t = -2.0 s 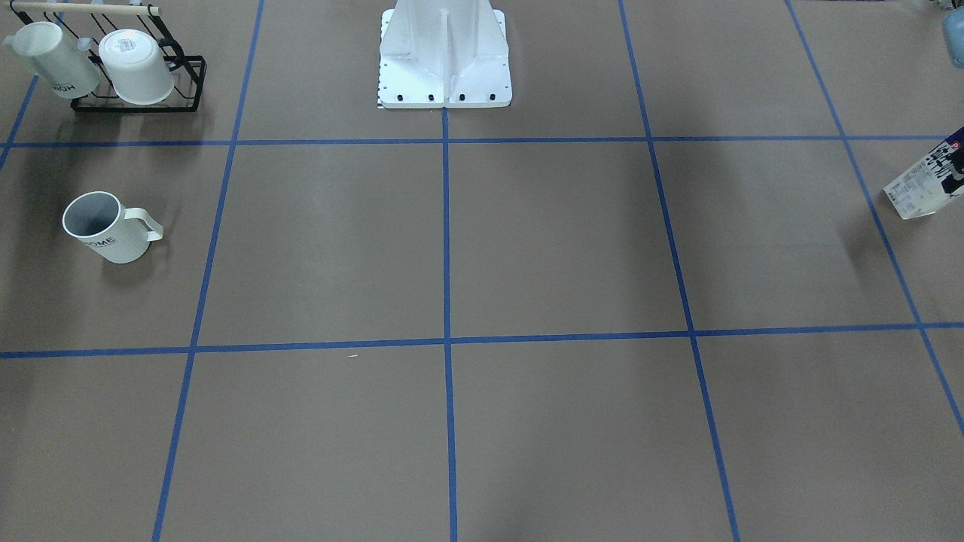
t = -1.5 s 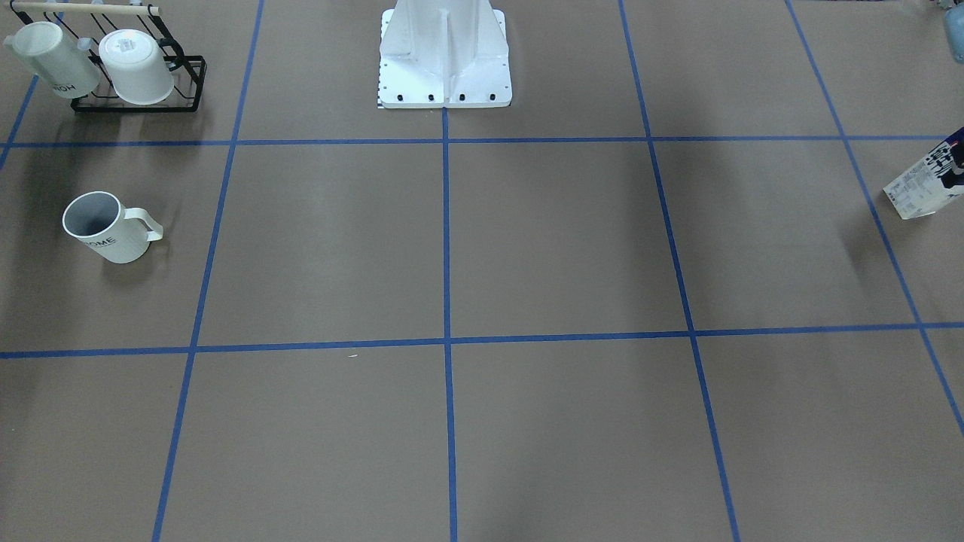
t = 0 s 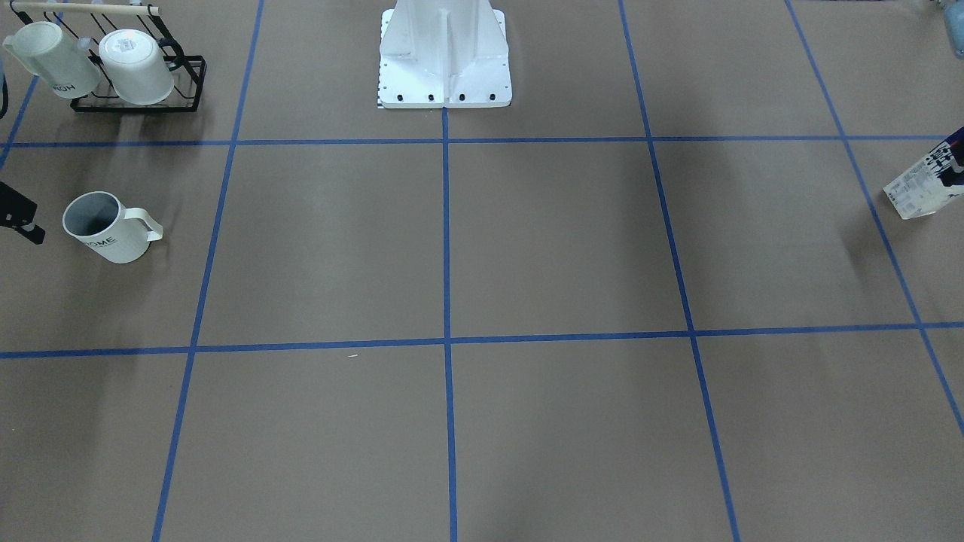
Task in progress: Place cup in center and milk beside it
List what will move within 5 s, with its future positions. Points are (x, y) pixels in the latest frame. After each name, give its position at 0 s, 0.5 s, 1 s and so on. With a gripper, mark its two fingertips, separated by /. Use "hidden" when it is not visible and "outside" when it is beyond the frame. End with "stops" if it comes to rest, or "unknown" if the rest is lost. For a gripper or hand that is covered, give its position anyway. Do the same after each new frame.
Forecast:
white HOME mug: (110, 227) (110, 227) (110, 227) (131, 229) (157, 231) (176, 233) (192, 234) (225, 238) (278, 246) (299, 250) (314, 253)
robot's left gripper: outside/(945, 184) outside/(945, 184) outside/(945, 184) outside/(946, 182) outside outside outside outside outside outside outside
robot's right gripper: (39, 242)/outside (88, 213)/(29, 222) (102, 212)/(51, 221) (93, 218)/(77, 220) (115, 223)/(113, 223) (142, 232)/(139, 232) (143, 231)/(141, 232) (210, 238)/(208, 239) (247, 243)/(245, 243) (267, 245)/(264, 246) (281, 249)/(278, 249)

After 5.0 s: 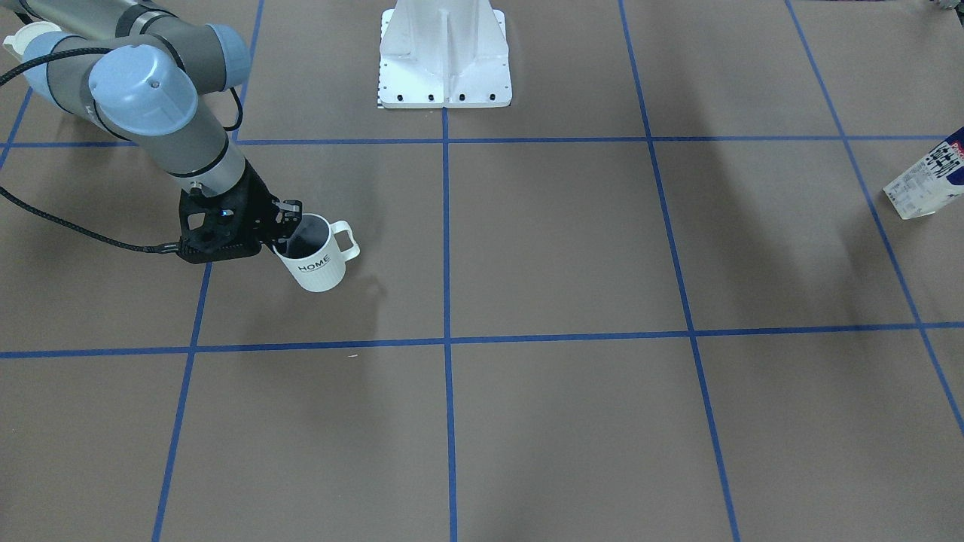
white HOME mug: (315, 253) (346, 275) (377, 296) (408, 318) (443, 332) (448, 338) stops
blue and white milk carton: (937, 175) (937, 175) (937, 175) (937, 175) (937, 175) (936, 176) (897, 210) (852, 252) (757, 277) (584, 277) (522, 260)
robot's left gripper: outside outside outside outside outside outside outside outside (791, 272)/(754, 271) (621, 267)/(583, 268) (547, 246)/(511, 247)
robot's right gripper: (283, 250)/(281, 250) (334, 281)/(331, 281) (358, 299)/(355, 299) (376, 314)/(374, 315) (410, 329)/(408, 329) (433, 326)/(417, 328) (442, 321)/(385, 329) (343, 307)/(283, 315) (236, 290)/(176, 297) (191, 287)/(131, 295) (185, 288)/(125, 296)

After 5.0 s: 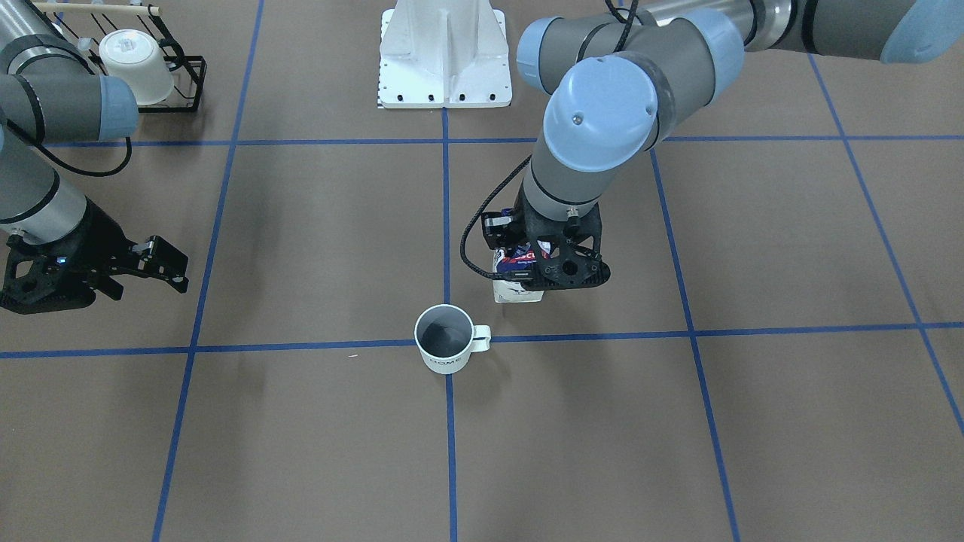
blue and white milk carton: (518, 259) (515, 267) (511, 274) stops
robot's left gripper: (545, 246)/(509, 247) (532, 247)/(492, 248) (554, 240)/(491, 241) (701, 220)/(636, 220) (896, 211)/(828, 202) (951, 212)/(886, 200) (960, 216)/(896, 207) outside/(902, 217) stops
robot's right gripper: (185, 288)/(125, 296) (183, 290)/(122, 296) (182, 290)/(122, 297) (146, 293)/(84, 299) (28, 271)/outside outside outside outside outside outside outside

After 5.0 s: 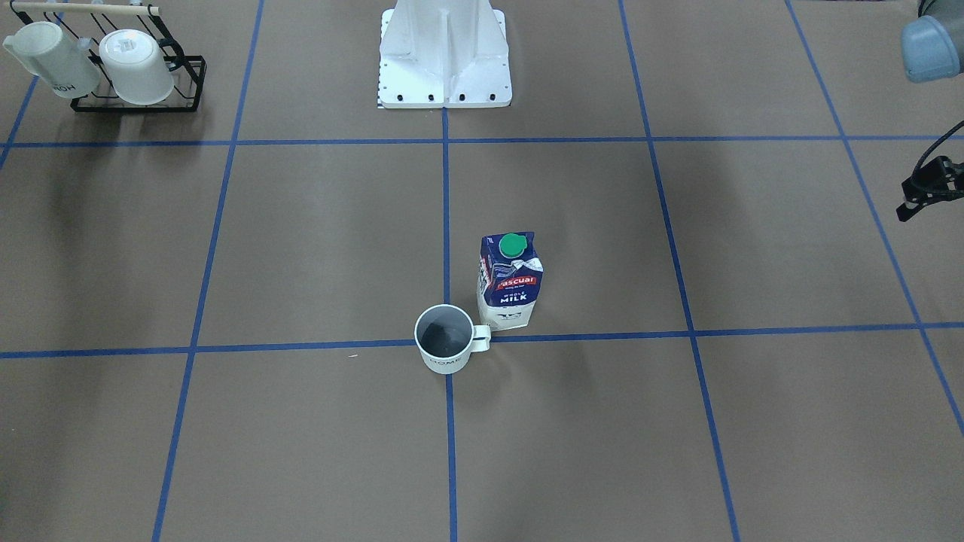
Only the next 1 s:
robot's left gripper: outside/(902, 218) (962, 214)/(903, 207) (962, 197)/(903, 191)

